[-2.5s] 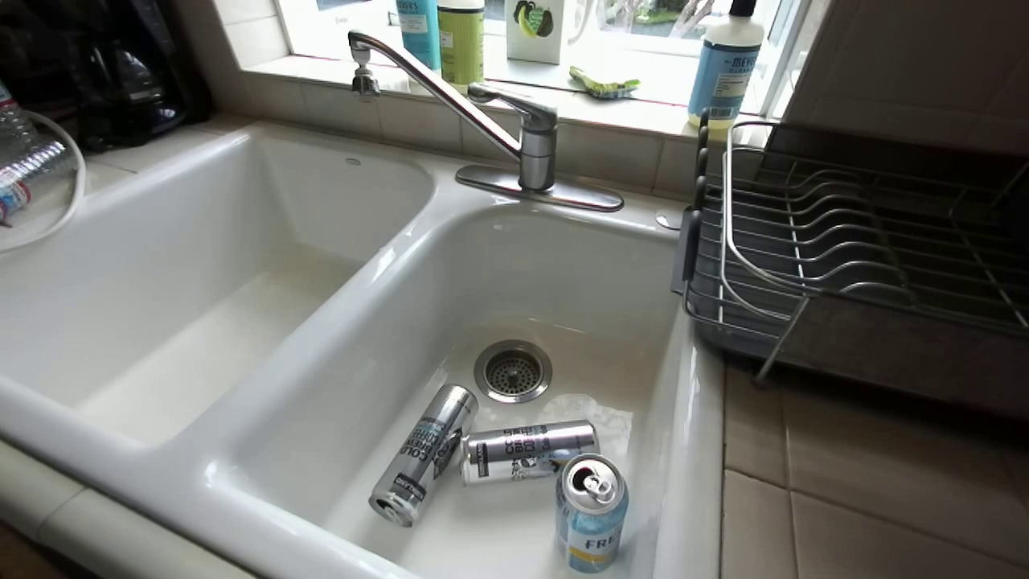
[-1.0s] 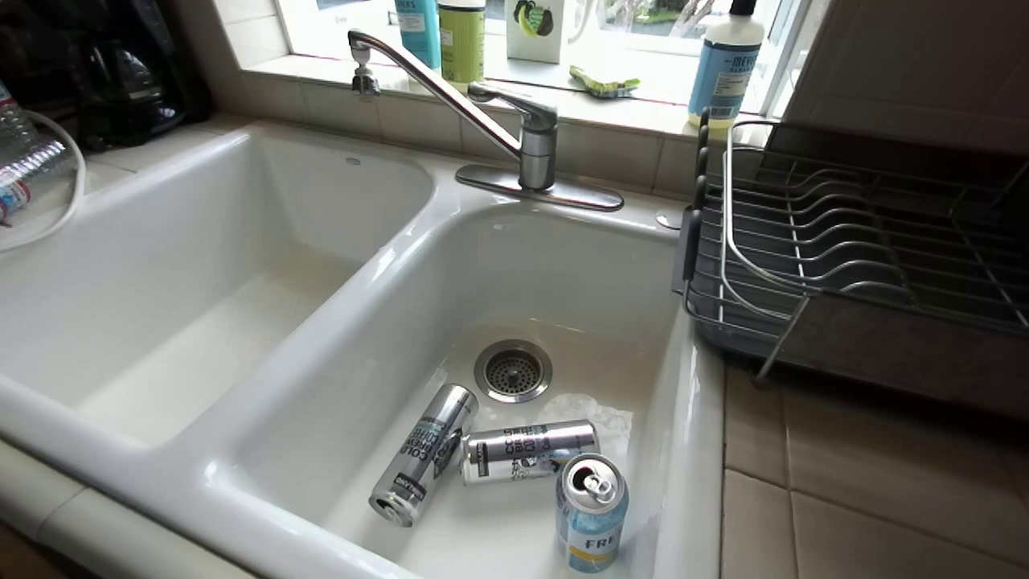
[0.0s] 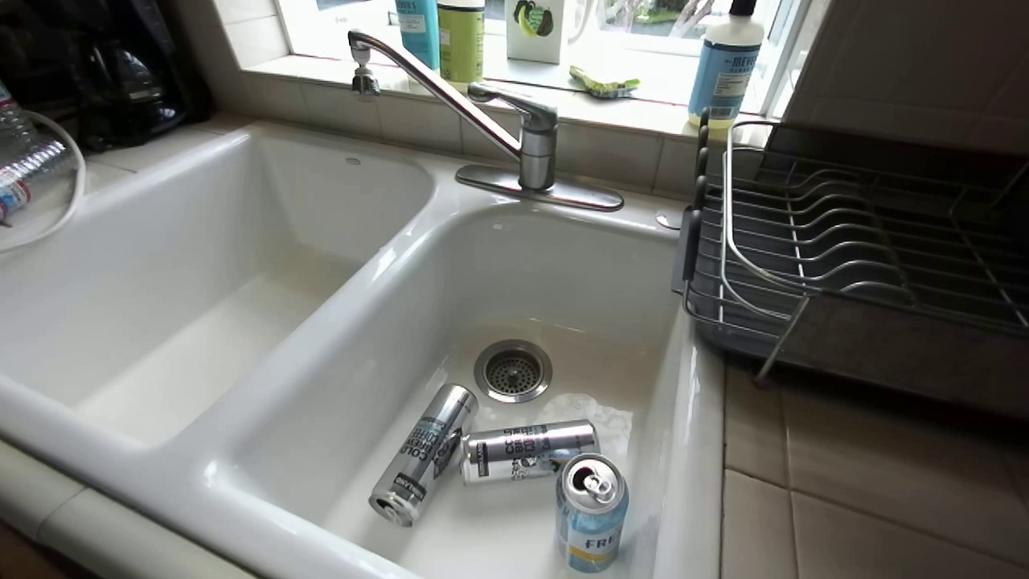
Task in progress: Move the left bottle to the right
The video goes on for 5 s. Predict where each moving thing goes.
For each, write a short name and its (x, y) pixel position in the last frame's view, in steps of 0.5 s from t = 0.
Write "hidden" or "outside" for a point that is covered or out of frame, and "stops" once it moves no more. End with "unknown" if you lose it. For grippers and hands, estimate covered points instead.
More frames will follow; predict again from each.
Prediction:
teal spray bottle: (418, 29) (415, 27) (414, 26) (409, 24) (397, 16) (363, 12) (338, 10) hidden hidden hidden (516, 10)

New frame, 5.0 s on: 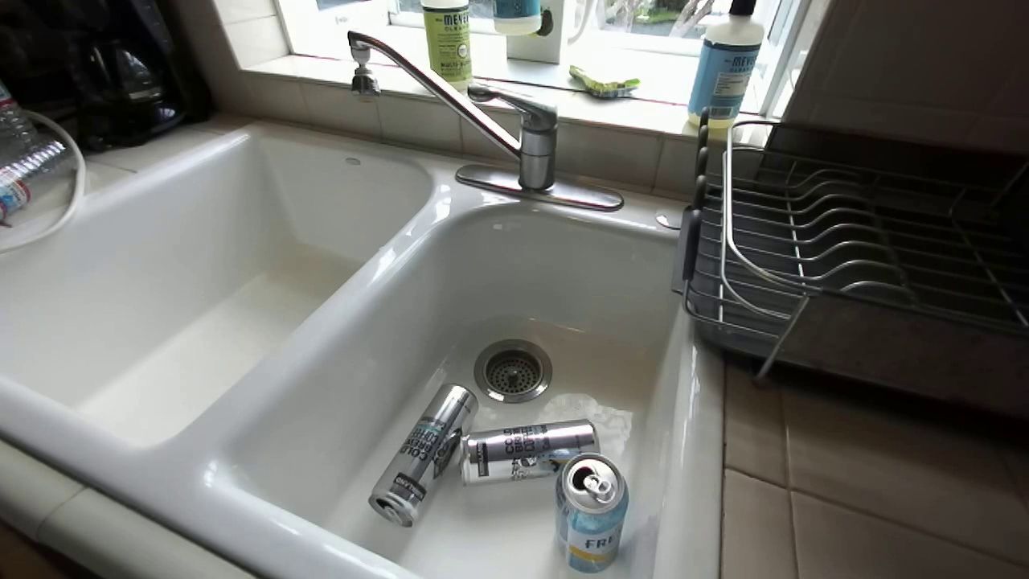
teal spray bottle: (516, 10) (525, 18) (530, 25) (528, 29) (527, 31) (531, 33) stops

